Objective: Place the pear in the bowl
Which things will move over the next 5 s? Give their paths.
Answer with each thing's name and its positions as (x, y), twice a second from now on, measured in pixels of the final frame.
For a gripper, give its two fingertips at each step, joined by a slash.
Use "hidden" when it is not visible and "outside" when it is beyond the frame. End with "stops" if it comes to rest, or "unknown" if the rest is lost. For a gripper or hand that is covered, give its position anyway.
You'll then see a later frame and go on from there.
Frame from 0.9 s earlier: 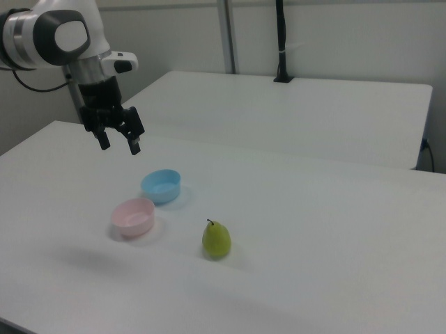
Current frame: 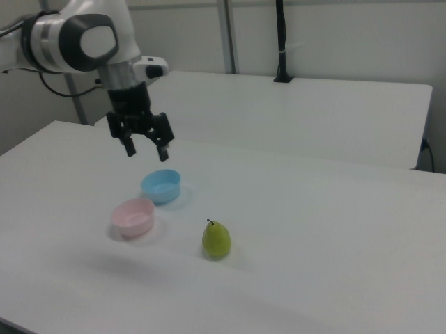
green pear: (217, 240) (217, 240) (217, 240) (217, 241) (202, 229) (178, 210) (149, 201) (133, 204) (132, 211) stops
gripper: (164, 160)/(134, 155) (214, 187)/(182, 183) (230, 222)/(198, 216) (230, 237)/(202, 232) (227, 235)/(205, 231) (194, 207)/(172, 206) (156, 196)/(137, 195) (138, 201)/(120, 199) (140, 208)/(122, 206) (142, 194)/(117, 192) (150, 160)/(123, 157)

